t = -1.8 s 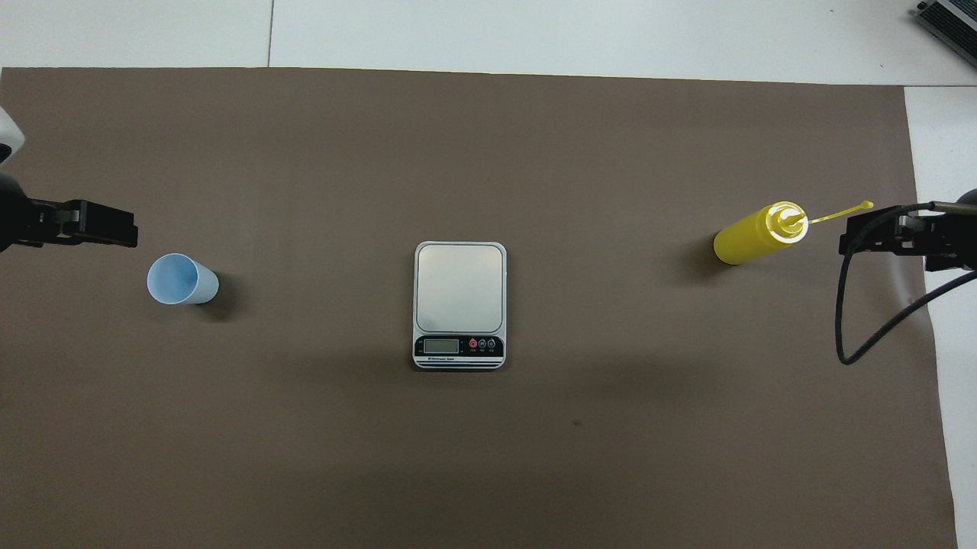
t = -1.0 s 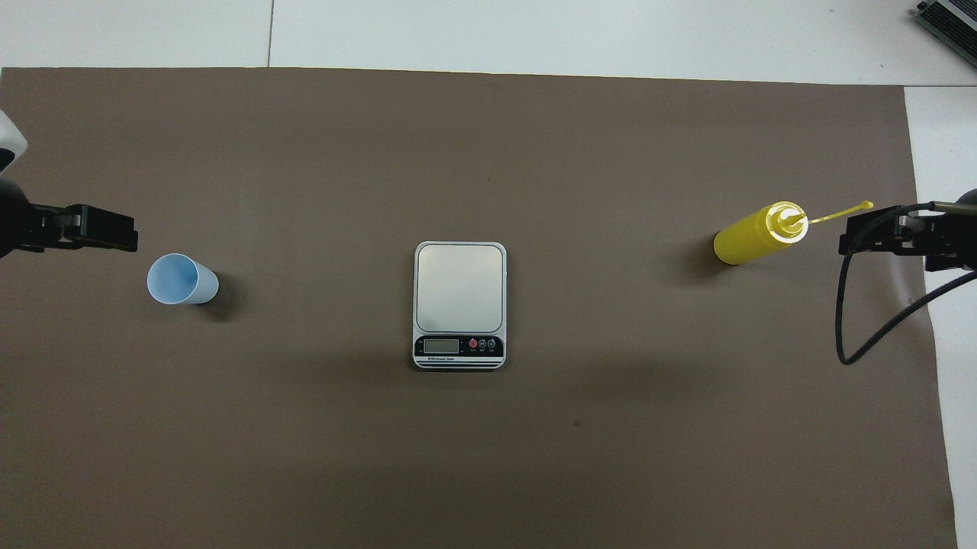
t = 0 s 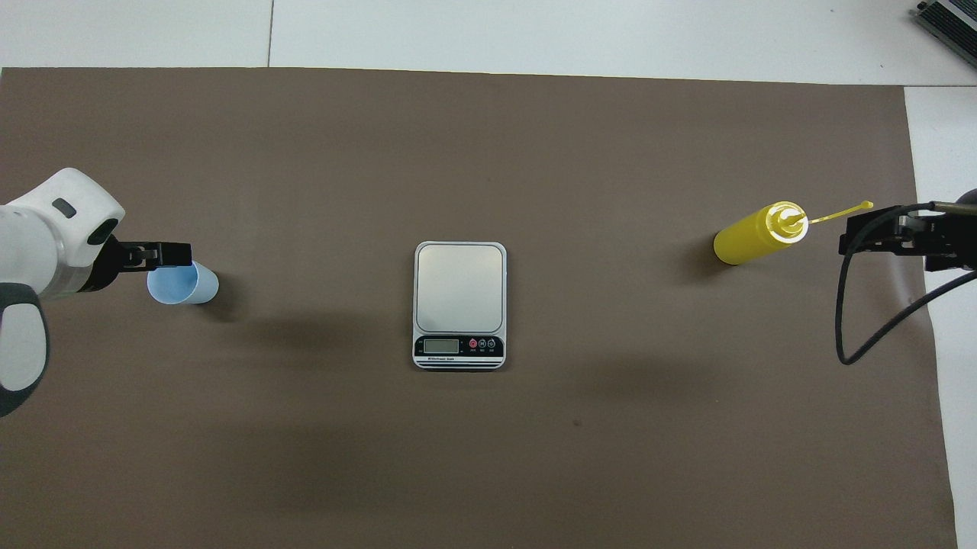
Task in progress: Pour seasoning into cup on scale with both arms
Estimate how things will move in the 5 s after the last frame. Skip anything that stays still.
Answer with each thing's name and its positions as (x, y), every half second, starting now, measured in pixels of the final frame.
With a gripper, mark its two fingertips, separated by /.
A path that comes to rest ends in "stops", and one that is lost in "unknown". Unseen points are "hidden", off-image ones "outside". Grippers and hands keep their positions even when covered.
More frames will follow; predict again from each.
light blue cup: (182, 281) (182, 281) (182, 281) (182, 281) (182, 281) (182, 279) (181, 276) (190, 260) (229, 254) (301, 267) (352, 276)
robot's left gripper: (182, 253)/(115, 258) (211, 255)/(150, 259) (223, 271)/(164, 275) (229, 272)/(172, 276) (223, 273)/(184, 275) (210, 273)/(200, 274) (203, 271)/(201, 271) (200, 255)/(198, 256) (247, 244)/(245, 244) (320, 253)/(317, 254) (374, 266)/(371, 267)

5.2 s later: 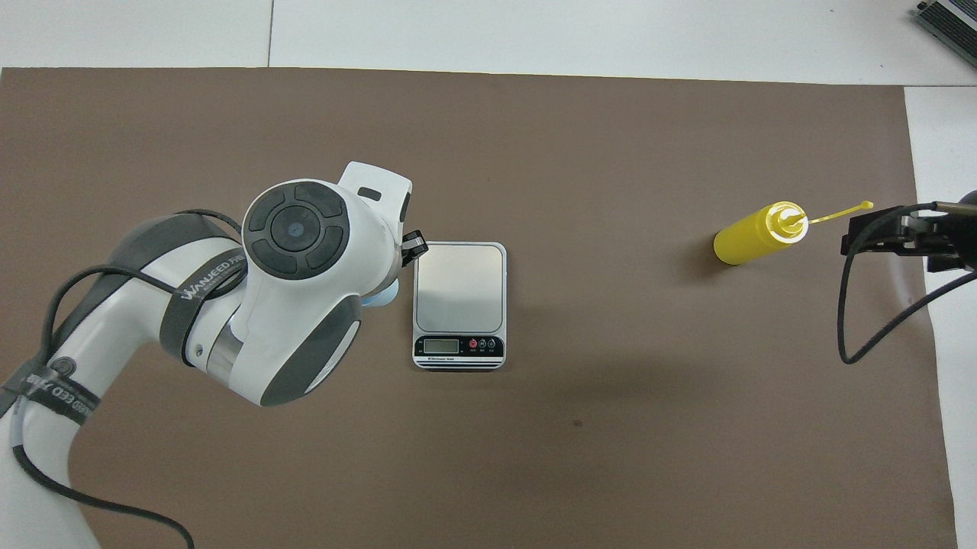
robot's left gripper: (388, 265)/(385, 266) (410, 263)/(408, 264) (434, 248)/(433, 249) (446, 243)/(444, 244) (460, 254)/(458, 255) (461, 254)/(459, 255) (463, 253)/(461, 254) (465, 253)/(463, 254) (472, 249)/(455, 260) (470, 251)/(449, 264) (476, 238)/(454, 252)

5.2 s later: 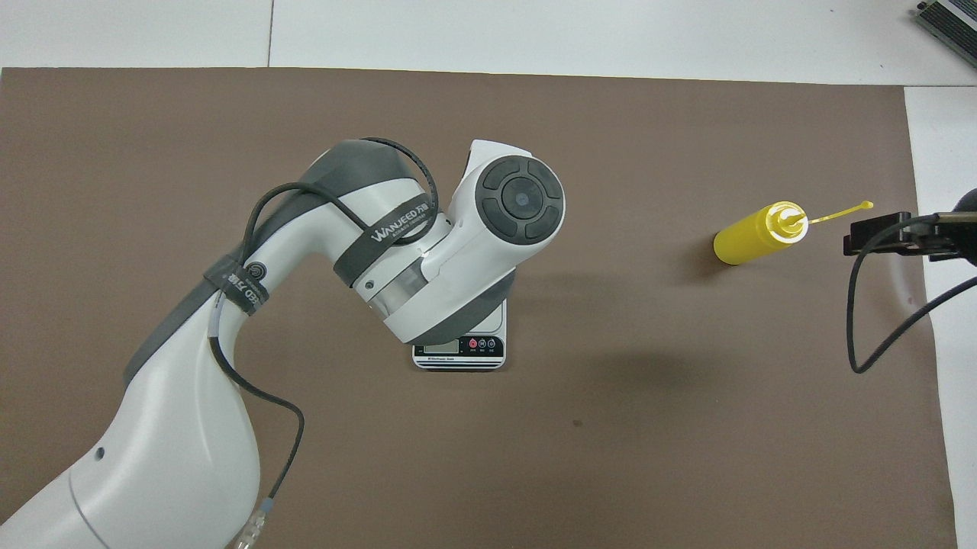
robot's left gripper: (470, 233)/(448, 248) (394, 201)/(367, 215) (249, 176)/(216, 188) (92, 195)/(53, 200) (112, 237)/(73, 242) (115, 278)/(72, 284) (95, 276)/(49, 283) (94, 257)/(49, 265) (97, 241)/(55, 249) (102, 233)/(46, 243) (96, 230)/(14, 242)
robot's right gripper: (933, 249)/(852, 244) (920, 238)/(840, 236) (888, 236)/(816, 246) (865, 237)/(804, 259) (860, 243)/(809, 272) (843, 240)/(805, 278) (826, 232)/(792, 271) (813, 229)/(779, 265) (791, 226)/(759, 262) (769, 219)/(737, 256) (765, 218)/(733, 254)

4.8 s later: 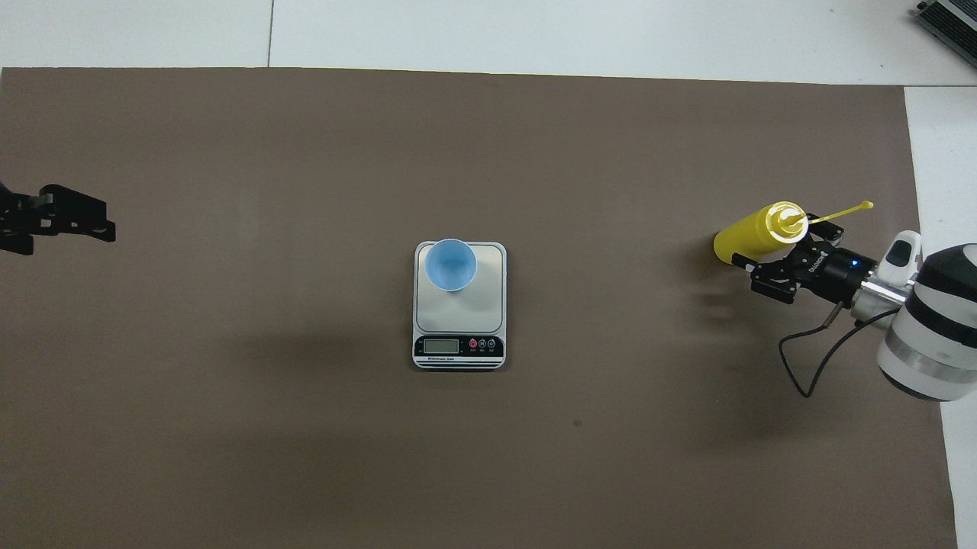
yellow squeeze bottle: (762, 233) (762, 233) (757, 226) (746, 216) (729, 201) (709, 190) (672, 189) (611, 203) (580, 217) (579, 229) (560, 233)
robot's left gripper: (102, 231)/(27, 244) (90, 233)/(1, 241) stops
robot's right gripper: (765, 219)/(734, 255) (766, 214)/(735, 248) (752, 216)/(733, 238) (741, 201)/(722, 221) (725, 189)/(705, 211) (703, 183)/(683, 205) (672, 178)/(651, 202) (626, 191)/(610, 219) (599, 195)/(588, 225) (578, 208)/(570, 237) (556, 215)/(554, 243)

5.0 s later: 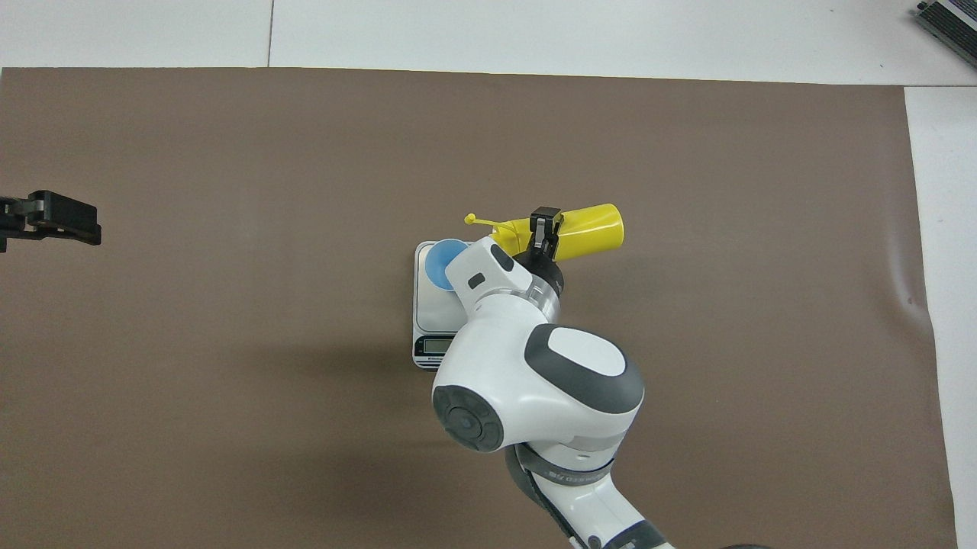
yellow squeeze bottle: (559, 233) (548, 224) (539, 224) (541, 228) (546, 232) (548, 233) (549, 233) (553, 228) (578, 209) (645, 177) (730, 170)
robot's right gripper: (555, 215)/(553, 243) (545, 204)/(545, 228) (529, 207)/(531, 227) (539, 211)/(541, 227) (541, 215)/(543, 230) (543, 217)/(545, 231) (542, 218)/(544, 231) (549, 212)/(549, 226) (582, 187)/(570, 206) (649, 156)/(627, 178) (747, 150)/(717, 171)

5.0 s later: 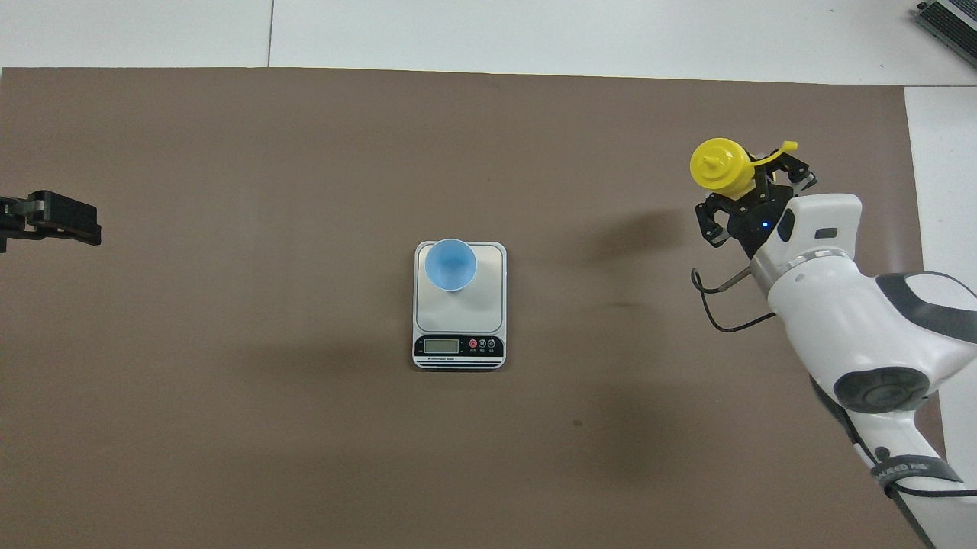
yellow squeeze bottle: (727, 169) (757, 174) (756, 165) (755, 136) (771, 126) (784, 135) (792, 150) (792, 158) (788, 171) (780, 186) (774, 196)
robot's right gripper: (741, 149)/(712, 171) (768, 158)/(737, 177) (766, 158)/(735, 176) (764, 123)/(730, 140) (786, 119)/(752, 134) (793, 134)/(760, 148) (795, 149)/(764, 163) (794, 153)/(763, 167) (790, 162)/(762, 177) (782, 175)/(754, 190) (772, 184)/(747, 200)

